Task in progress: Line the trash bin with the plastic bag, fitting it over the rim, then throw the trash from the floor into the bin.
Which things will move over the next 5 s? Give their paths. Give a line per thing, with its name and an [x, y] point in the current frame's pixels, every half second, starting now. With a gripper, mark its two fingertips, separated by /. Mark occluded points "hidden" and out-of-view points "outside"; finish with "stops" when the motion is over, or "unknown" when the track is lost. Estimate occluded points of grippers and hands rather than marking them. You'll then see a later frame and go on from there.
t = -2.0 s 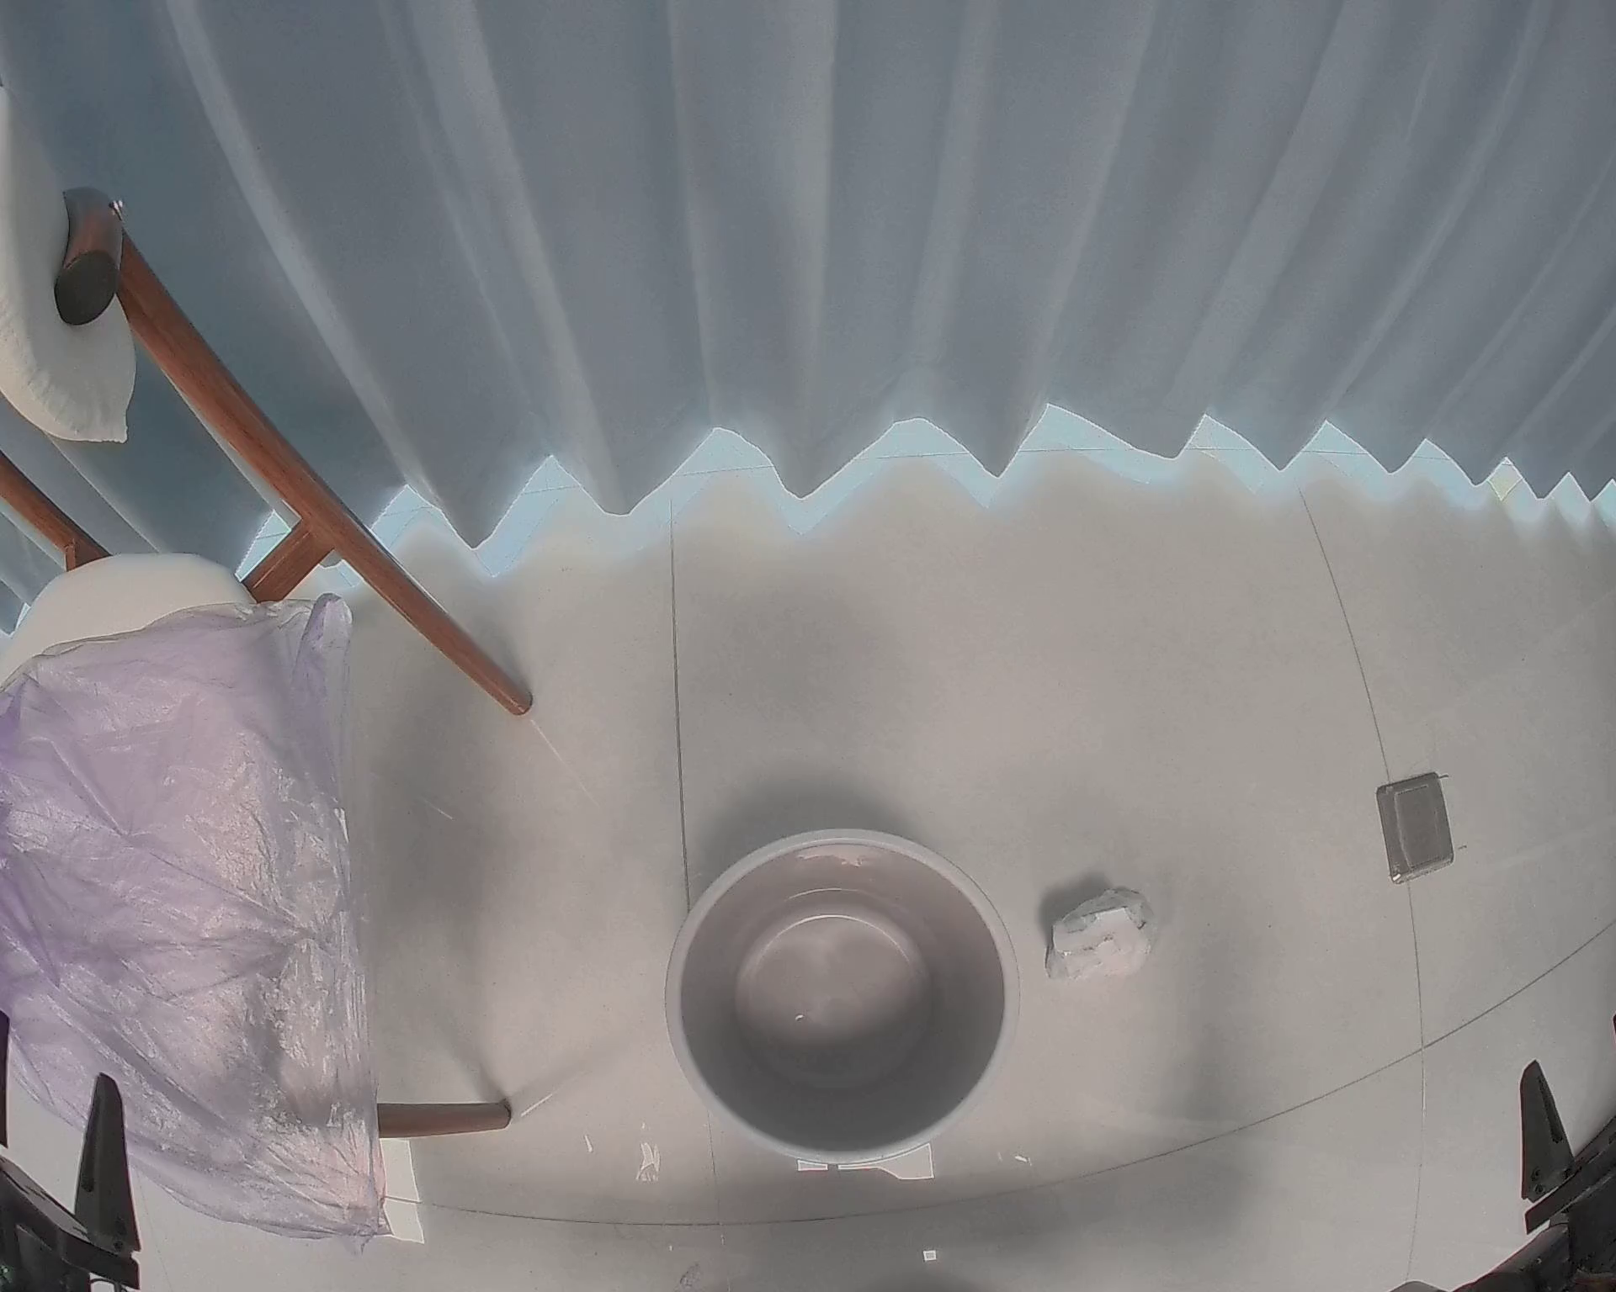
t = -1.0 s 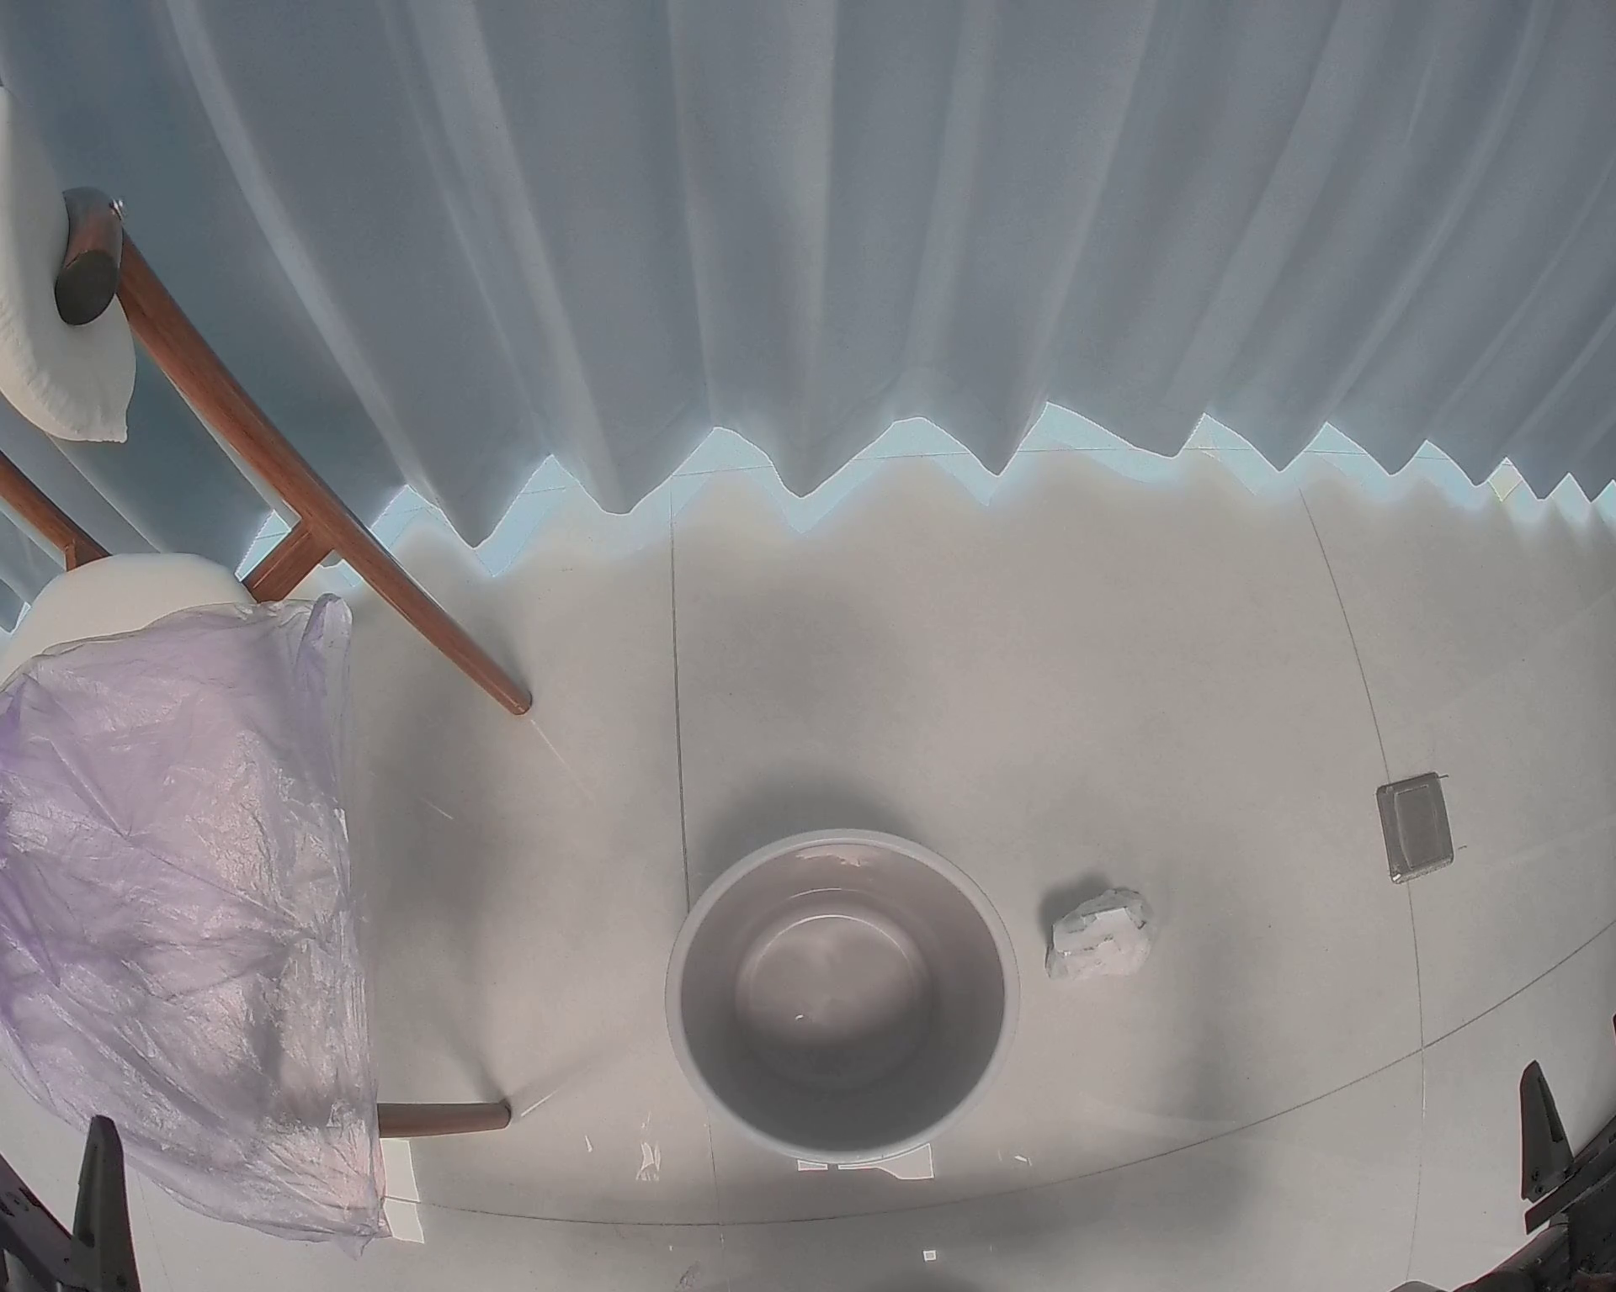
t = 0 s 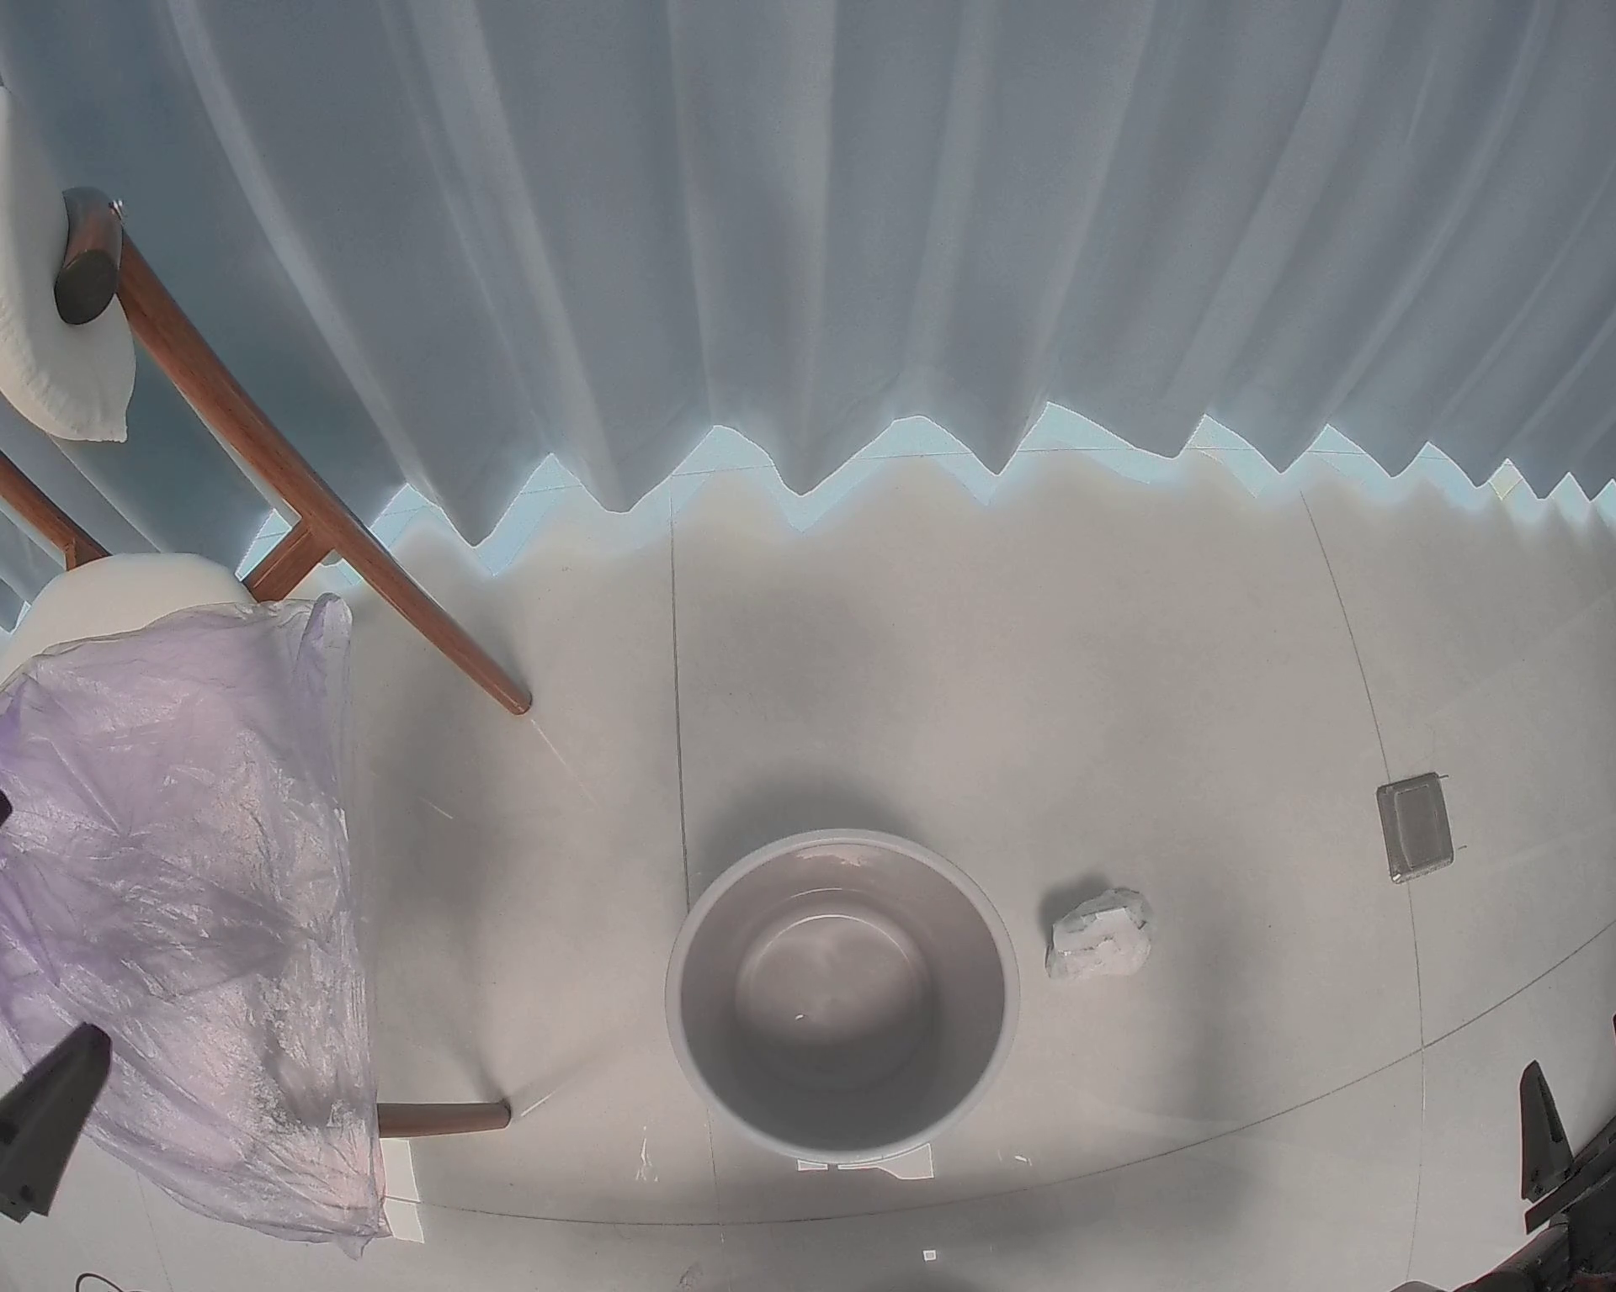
robot's left gripper: [1, 798]/[90, 1033] [126, 845]/[209, 1137] [309, 1062]/outside [353, 1096]/outside [207, 868]/[347, 1055] [11, 741]/[146, 895] outside/[128, 858] [66, 666]/[223, 809] [199, 746]/[386, 877] [268, 844]/[431, 955] [273, 884]/[408, 985]

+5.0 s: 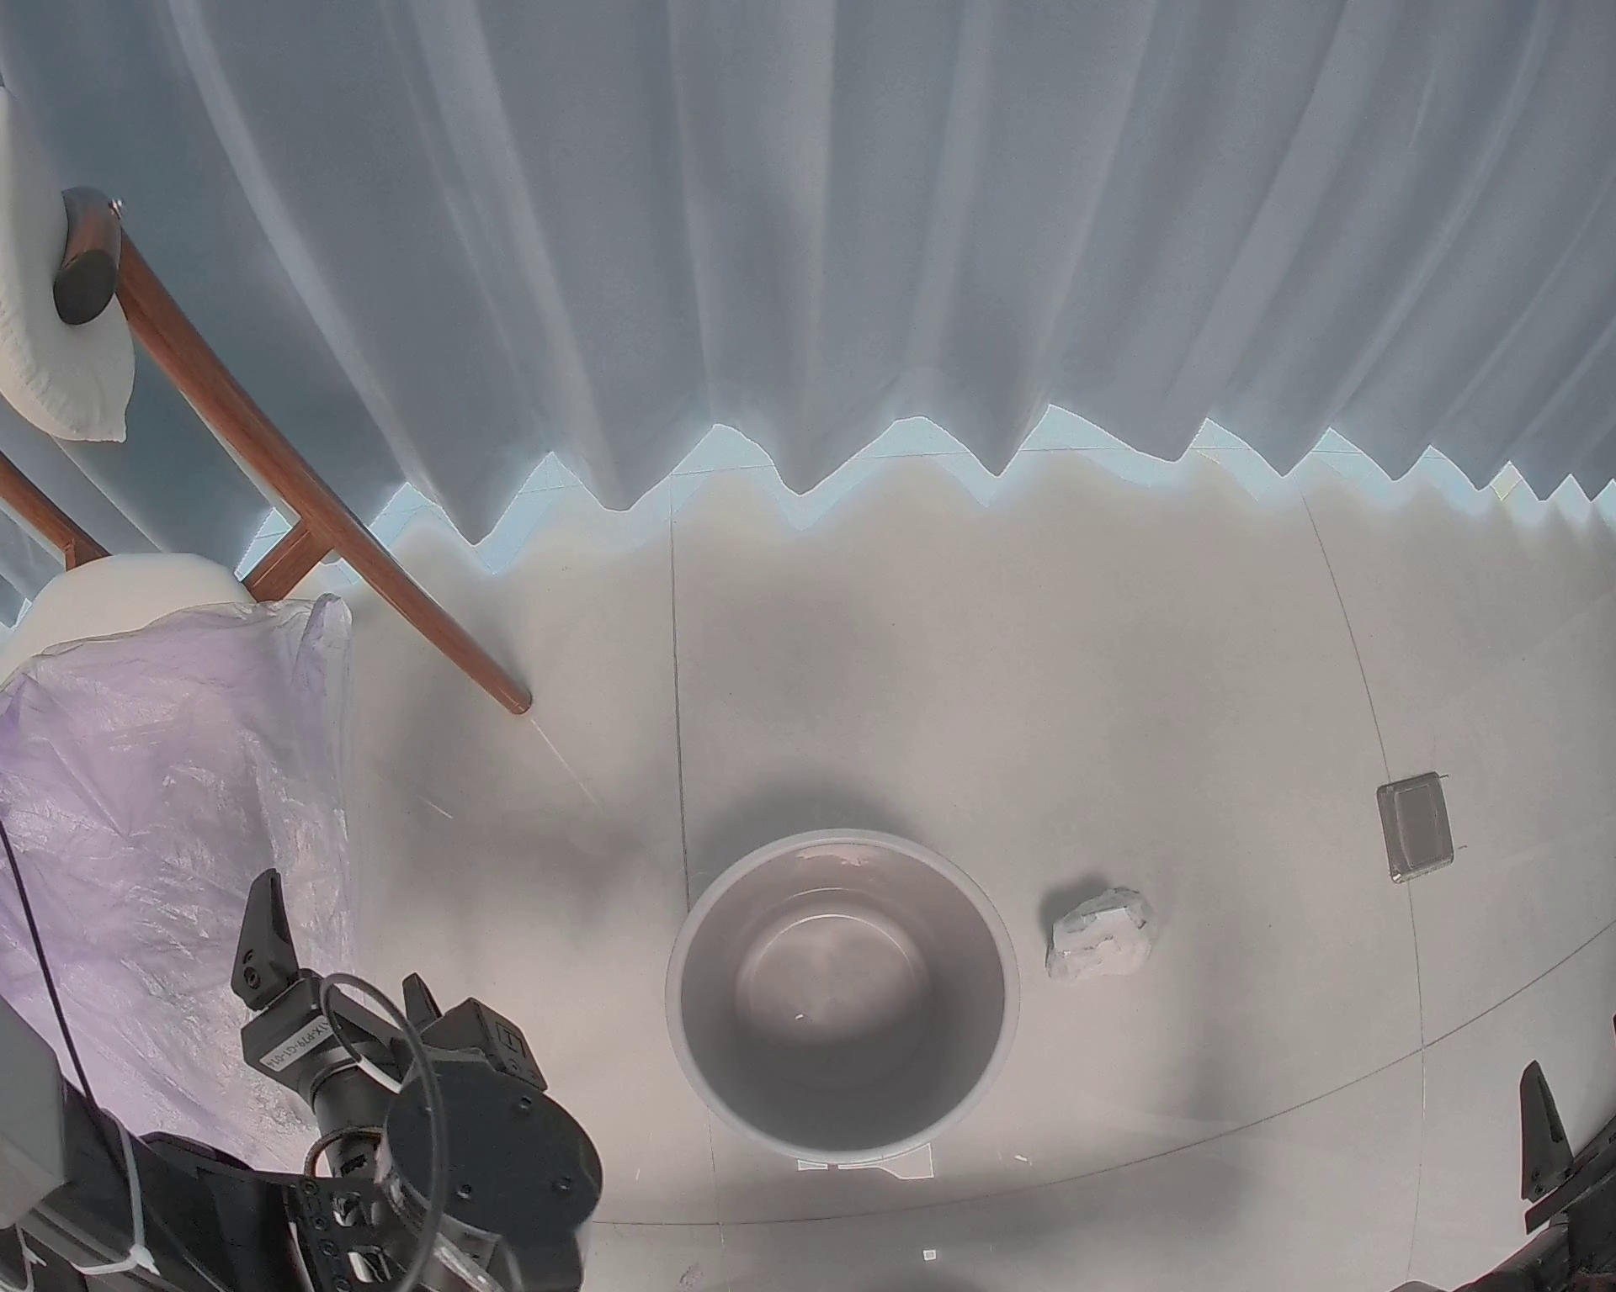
purple plastic bag: [182, 913] [182, 913] [182, 913] [182, 913] [182, 913] [179, 908] [194, 901] [215, 888] [259, 883] [328, 896] [404, 926]
robot's left gripper: [273, 884]/[408, 985] [307, 904]/[436, 993] [273, 910]/[397, 996] [234, 910]/[361, 993] [247, 924]/[335, 982] [288, 952]/[295, 956] [349, 945]/[356, 950] [385, 915]/[393, 921] [449, 910]/[459, 917] [596, 1024]/[604, 1033] [628, 1139]/[635, 1148]

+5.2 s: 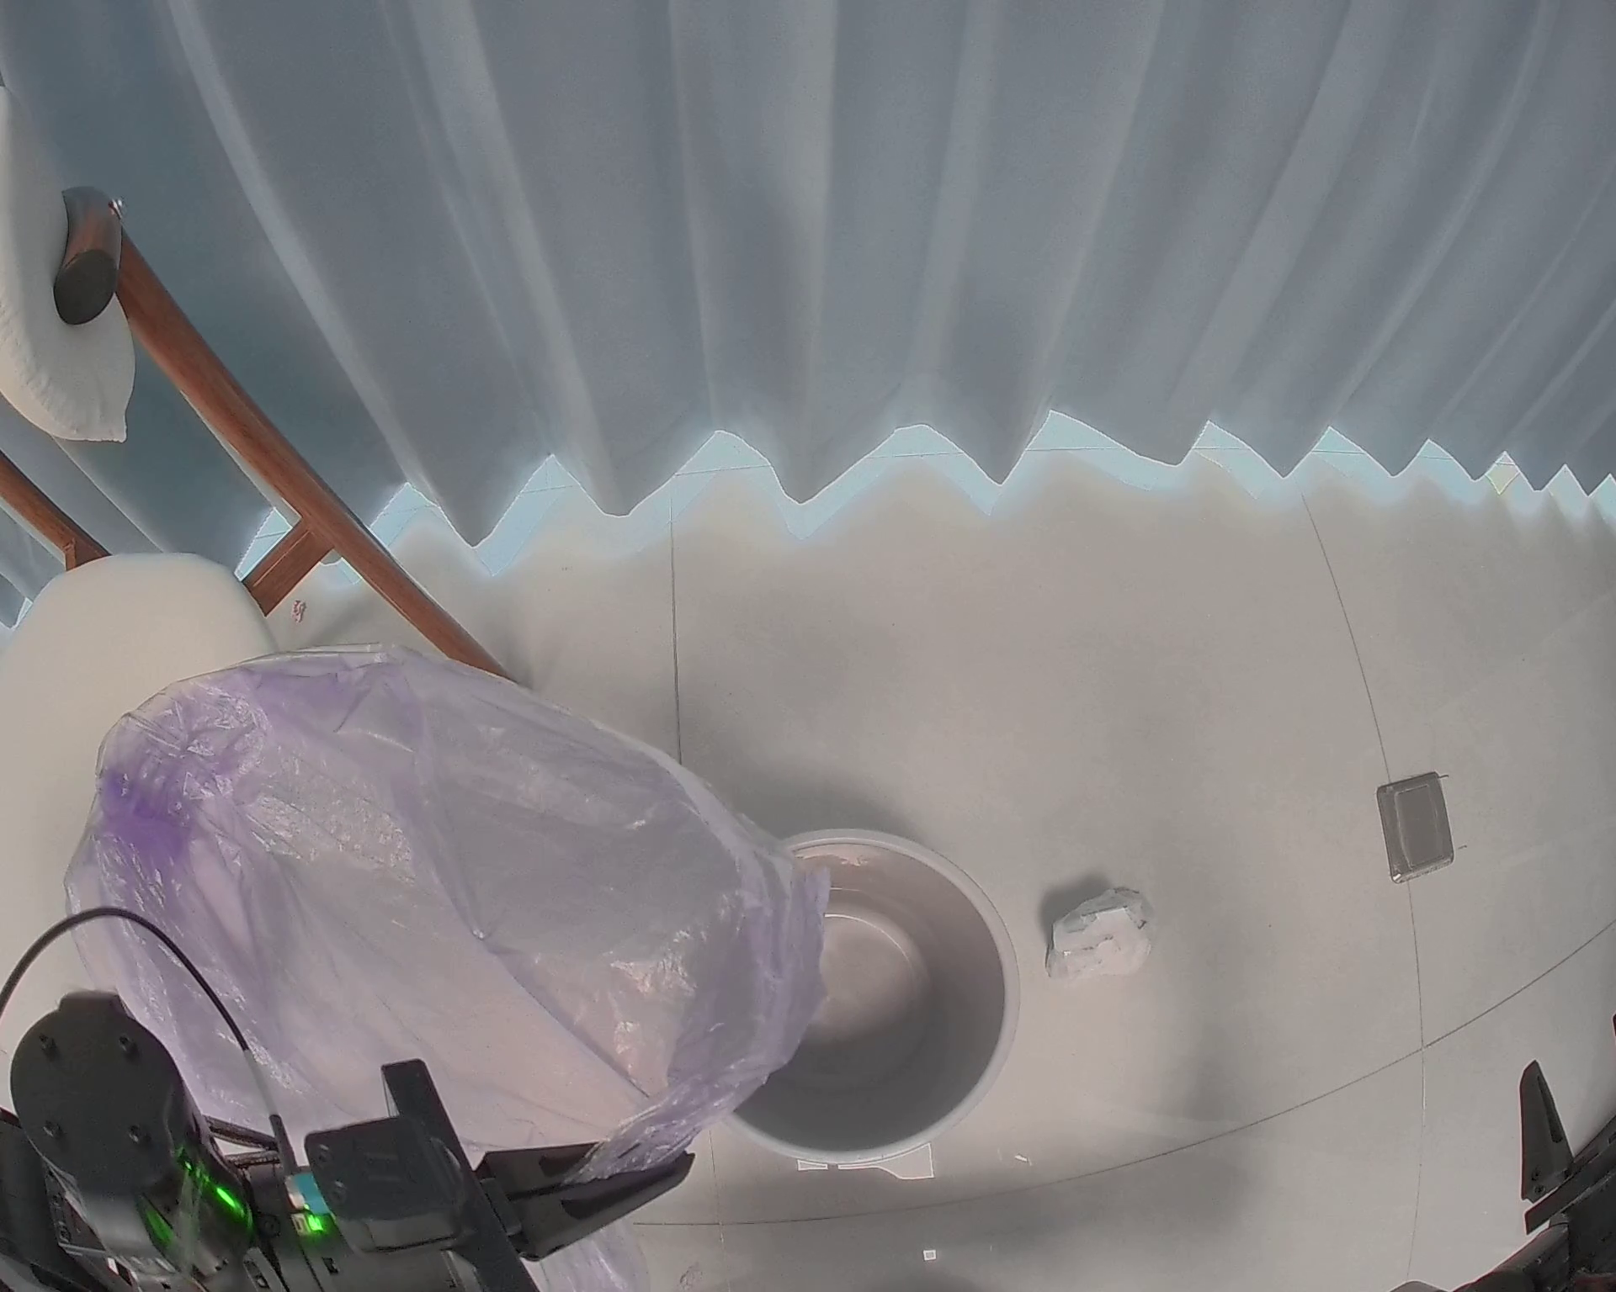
purple plastic bag: [434, 939] [431, 919] [440, 904] [490, 835] [549, 752] [705, 719] [837, 731] [866, 757] [830, 781] [826, 803] [850, 806]
robot's left gripper: [677, 1150]/[683, 1160] [659, 1133]/[665, 1144] [630, 1099]/[636, 1110] [605, 733]/[609, 740] [607, 504]/[613, 505] [900, 602]/[908, 608] [893, 624]/[901, 630] [838, 611]/[845, 616] [821, 716]/[827, 722] [851, 897]/[857, 907] [807, 994]/[813, 1005]

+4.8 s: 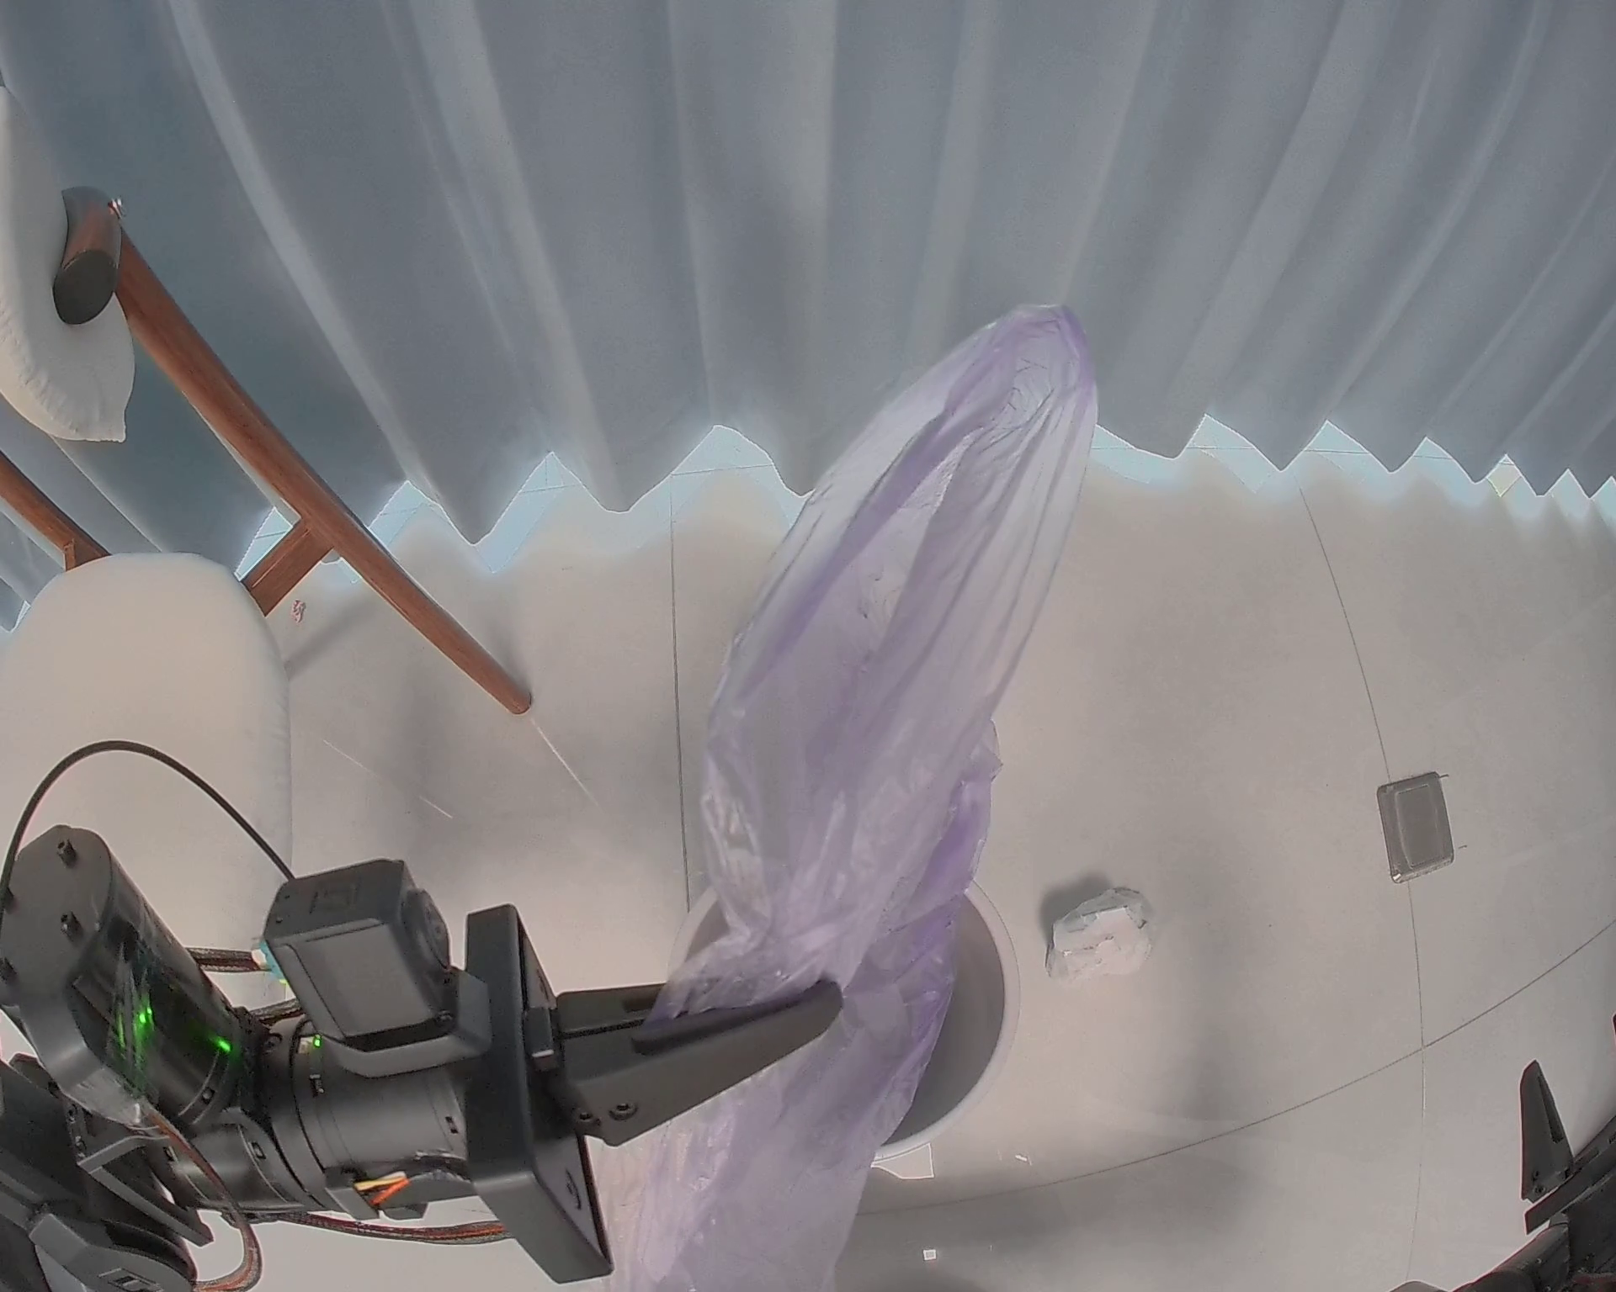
purple plastic bag: [853, 815] [846, 792] [856, 807] [821, 908] [808, 924] [780, 863] [838, 863] [927, 898] [885, 884] [843, 871] [849, 871]
robot's left gripper: [822, 992]/[828, 1002] [803, 1013]/[809, 1025] [775, 1079]/[780, 1094] [773, 1137]/[778, 1150] [794, 993]/[800, 1004] [783, 900]/[790, 910] [813, 978]/[819, 986] [833, 1062]/[838, 1070] [862, 1022]/[869, 1029] [843, 798]/[850, 803] [846, 959]/[853, 965]

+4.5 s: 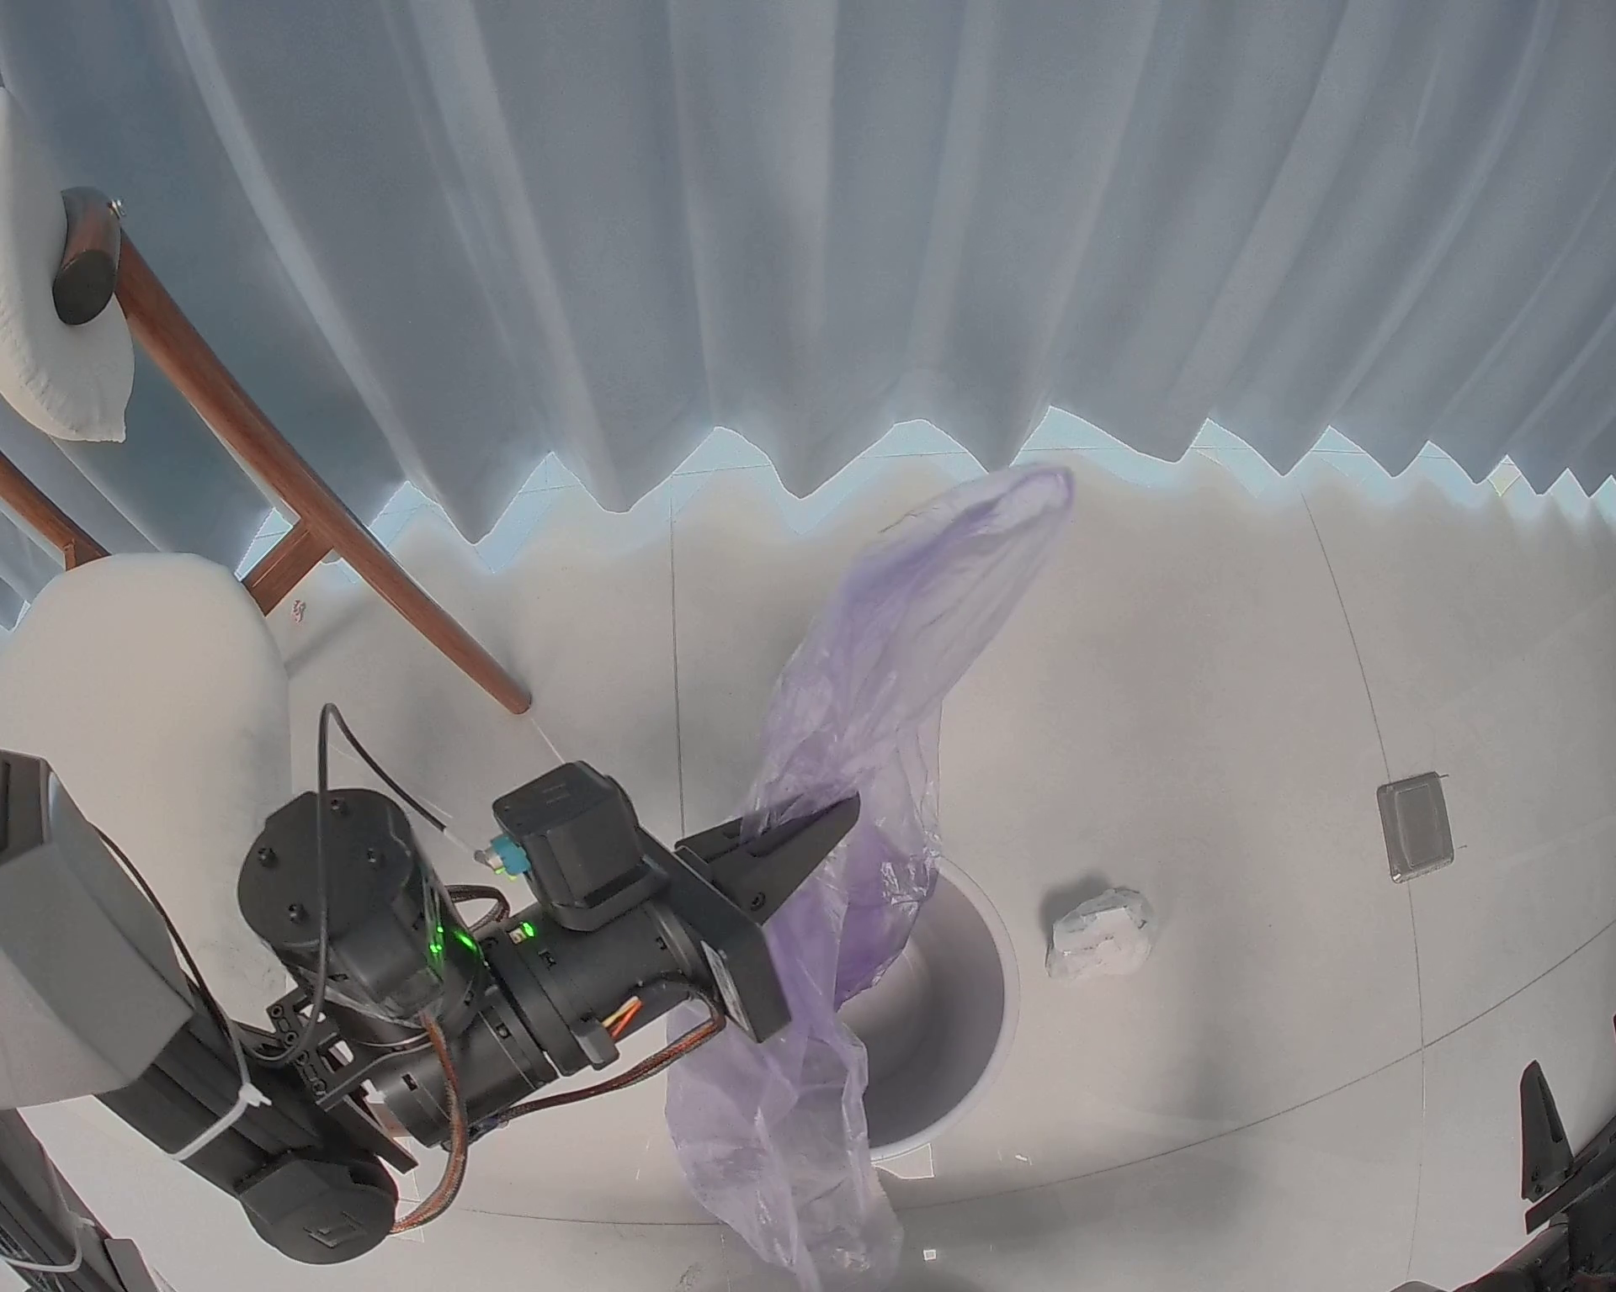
purple plastic bag: [843, 871] [849, 871] [854, 871] [853, 872] [832, 877] [828, 885] [823, 893] [821, 898] [824, 898] [843, 897] [869, 893]
robot's left gripper: [843, 798]/[850, 803] [846, 959]/[853, 965] [848, 963]/[855, 969] [841, 956]/[849, 963] [842, 969]/[850, 975] [845, 983]/[852, 989] [849, 995]/[856, 1001] [852, 995]/[859, 1002] [854, 989]/[860, 996] [866, 966]/[873, 972] [858, 1015]/[865, 1022]
robot's right gripper: [1530, 1071]/[1614, 1023] [1530, 1072]/[1614, 1023] [1584, 964]/outside [1402, 963]/[1454, 969] [1286, 921]/[1349, 941] [1238, 843]/[1302, 860] [1152, 814]/[1230, 801] [1066, 660]/[1071, 660] [892, 655]/[897, 656] [856, 1011]/[862, 1009] [916, 1072]/[922, 1070]

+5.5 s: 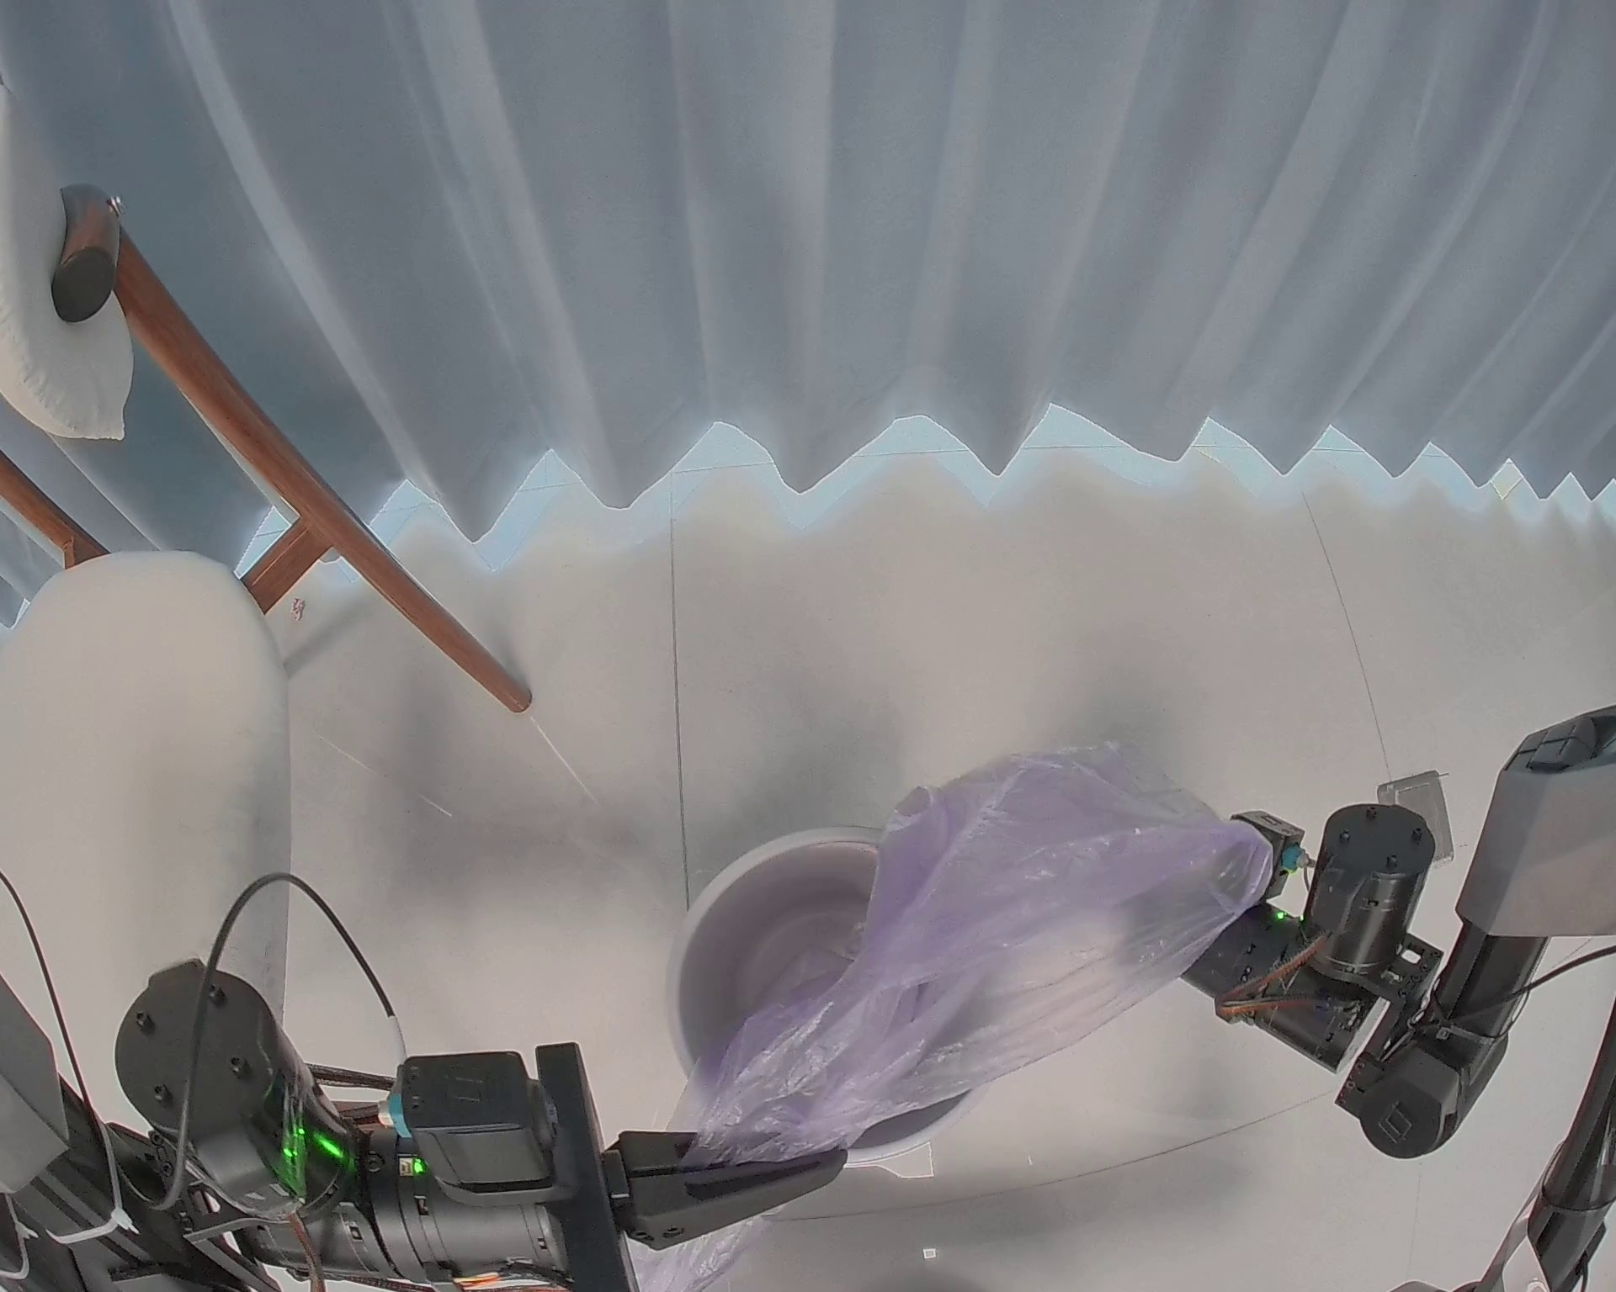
purple plastic bag: [972, 974] [919, 974] [862, 962] [831, 952] [831, 953] [838, 957] [855, 965] [875, 972] [902, 971] [915, 968] [918, 975]
robot's left gripper: [832, 1149]/[837, 1160] [830, 1092]/[836, 1101] [816, 1008]/[822, 1015] [813, 977]/[819, 983] [810, 961]/[817, 969] [819, 1025]/[825, 1032] [828, 1046]/[833, 1054] [849, 1080]/[855, 1088] [853, 1085]/[858, 1093] [863, 1109]/[868, 1117] [868, 1114]/[874, 1123]
robot's right gripper: [1082, 857]/[1087, 856] [930, 914]/[936, 911] [867, 1031]/[873, 1028] [1020, 912]/[1025, 911] [1110, 870]/[1115, 869] [1182, 825]/[1191, 825] [1099, 808]/[1165, 852] [1026, 845]/[1109, 885] [1008, 886]/[1096, 920] [992, 893]/[1081, 924] [1008, 877]/[1064, 900]

